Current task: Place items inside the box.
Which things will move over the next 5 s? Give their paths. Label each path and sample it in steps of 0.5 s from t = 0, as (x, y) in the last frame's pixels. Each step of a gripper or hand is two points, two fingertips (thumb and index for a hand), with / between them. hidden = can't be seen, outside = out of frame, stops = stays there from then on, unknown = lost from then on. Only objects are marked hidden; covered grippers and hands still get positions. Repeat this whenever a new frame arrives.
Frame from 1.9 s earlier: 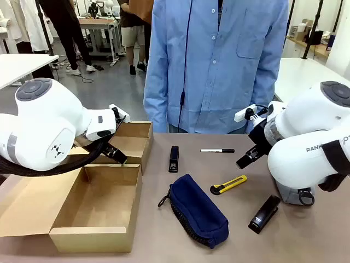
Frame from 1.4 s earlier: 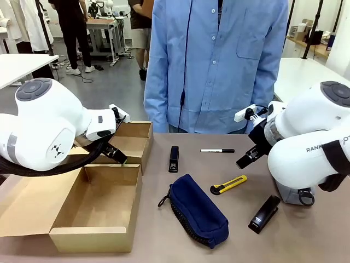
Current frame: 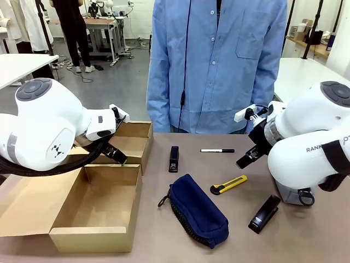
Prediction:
gray zippered pencil case: (291, 176) (291, 176) (291, 176) (291, 176) (291, 176) (291, 176) (291, 176) (291, 177) (272, 147) (225, 115) (217, 108)
hand on the left: outside outside outside outside outside outside outside outside (174, 134)/(170, 142) (201, 98)/(192, 117) (207, 95)/(208, 106)
hand on the right: outside outside outside outside outside (238, 124)/(239, 131) (269, 147)/(282, 155) (282, 172)/(304, 175) (269, 140)/(286, 144) (220, 104)/(229, 113) (209, 99)/(212, 106)
robot's left gripper: (126, 162)/(108, 151) (123, 141)/(103, 132) (37, 116)/(32, 127) outside outside outside stops
robot's right gripper: (257, 152)/(238, 165) (269, 140)/(249, 150) outside outside outside outside outside/(331, 138) outside outside outside outside/(339, 158)

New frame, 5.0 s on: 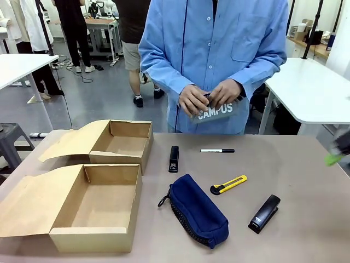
gray zippered pencil case: (217, 108) (176, 113) (126, 128) (118, 138) stops
hand on the left: (207, 95)/(208, 106) (167, 95)/(162, 103) (126, 116)/(115, 117) (120, 133)/(109, 136) outside outside outside outside outside outside (218, 146)/(221, 152)
hand on the right: (209, 99)/(212, 106) (214, 100)/(218, 110) (233, 129)/(237, 136) (239, 135)/(244, 142) (235, 135)/(239, 142) (229, 135)/(233, 142) (225, 135)/(230, 142) (226, 135)/(231, 142) (226, 135)/(231, 142) (232, 135)/(236, 142) (237, 135)/(241, 142)
robot's right gripper: outside/(339, 158) (276, 192)/(248, 197) (274, 180)/(244, 181) (298, 196)/(263, 190) (291, 204)/(257, 198) (283, 211)/(250, 206) (284, 222)/(254, 204) (276, 226)/(247, 208) (277, 231)/(261, 223) (276, 228)/(261, 222) (273, 222)/(261, 217)

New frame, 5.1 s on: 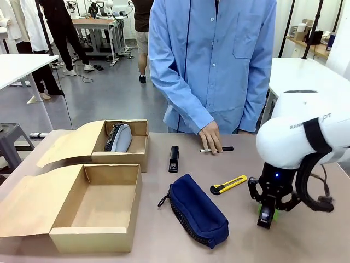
white marker with black cap: (217, 150) (196, 146) (163, 143) (131, 140) (139, 145) stops
large black stapler: (268, 209) (262, 185) (237, 178) (212, 172) (122, 176) (100, 188) (100, 191) (99, 205) (99, 208) stops
hand on the left: (218, 146)/(221, 152) (198, 142)/(198, 147) (166, 142)/(163, 144) (133, 141)/(128, 141) (134, 137)/(129, 140) outside outside outside outside outside (184, 123)/(181, 130)
hand on the right: (238, 135)/(242, 142) outside outside outside outside outside outside (219, 135)/(224, 142) (220, 136)/(224, 143) outside outside
robot's right gripper: (273, 217)/(261, 212) (296, 184)/(282, 181) (298, 188)/(285, 185) (214, 176)/(201, 175) (122, 172)/(108, 172) (102, 194)/(88, 194) (115, 188)/(82, 187) (112, 187)/(81, 185) (142, 173)/(108, 174) (263, 148)/(236, 151) (348, 178)/(328, 158)

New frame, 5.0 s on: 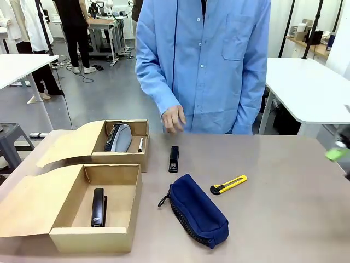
small black stapler: (174, 159) (174, 159) (137, 142) (133, 145) stops
yellow utility knife: (229, 185) (229, 185) (229, 185) (229, 185) (229, 185) (229, 185) (229, 185) (229, 185) (229, 185) (229, 185) (222, 159)
hand on the left: (184, 123)/(181, 130) (179, 153)/(173, 159) (144, 136)/(132, 138) (137, 144)/(126, 149) (160, 114)/(156, 121) outside outside outside outside outside (165, 131)/(161, 138)
hand on the right: outside outside outside outside outside outside outside (218, 135)/(223, 142) outside (215, 179)/(220, 192) (213, 158)/(218, 166)
robot's right gripper: (348, 178)/(328, 158) outside outside outside outside/(349, 172) (313, 176)/(289, 159) (342, 179)/(318, 155) (247, 194)/(211, 182) (218, 200)/(182, 194) (296, 199)/(261, 185) outside

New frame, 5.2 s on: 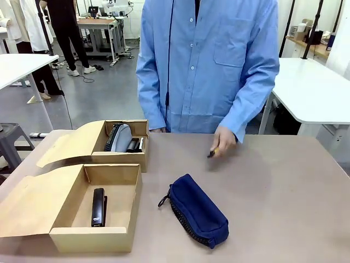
yellow utility knife: (220, 148) (197, 118) (161, 111) (126, 104) (106, 123) (106, 143) stops
hand on the left: (165, 131)/(161, 138) (184, 117)/(180, 123) (151, 108)/(148, 112) (118, 99)/(115, 102) (105, 116)/(98, 118) (109, 133)/(98, 139) outside outside outside outside outside
hand on the right: (212, 150)/(217, 156) (193, 117)/(194, 124) outside outside outside outside outside outside outside outside outside
robot's right gripper: outside outside/(341, 150) (255, 166)/(219, 148) (217, 183)/(183, 175) (219, 186)/(185, 183) (213, 205)/(182, 202) (210, 201)/(181, 208) (206, 198)/(180, 208) (208, 206)/(182, 217) (196, 215)/(192, 217) (195, 214)/(194, 215)

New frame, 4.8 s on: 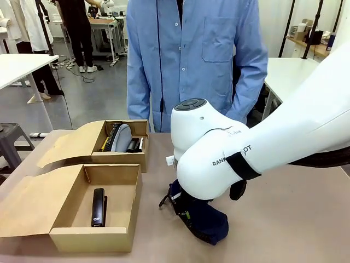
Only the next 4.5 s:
navy zippered pencil case: (199, 210) (206, 208) (214, 206) (222, 204) (215, 196) (207, 188) (260, 201) (226, 197) (171, 188) (138, 182)
small cardboard box with lid: (101, 145) (100, 144) (99, 143) (98, 142) (109, 142) (120, 142) stops
hand on the left: outside outside outside (85, 101)/(87, 113) (115, 108)/(115, 114) (145, 115)/(142, 115) (149, 122)/(144, 124) outside outside outside
hand on the right: outside outside outside (62, 130)/(63, 153) (101, 134)/(103, 151) (140, 137)/(142, 148) (143, 146)/(145, 152) (171, 144)/(174, 149) (206, 138)/(210, 145) (227, 135)/(231, 142)
robot's right gripper: (196, 214)/(192, 216) (197, 213)/(193, 214) (210, 214)/(205, 214) (215, 202)/(210, 199) (208, 201)/(203, 199) (200, 187)/(195, 185) (254, 199)/(248, 196) (250, 205)/(245, 202) (190, 185)/(185, 183) (115, 187)/(111, 184)

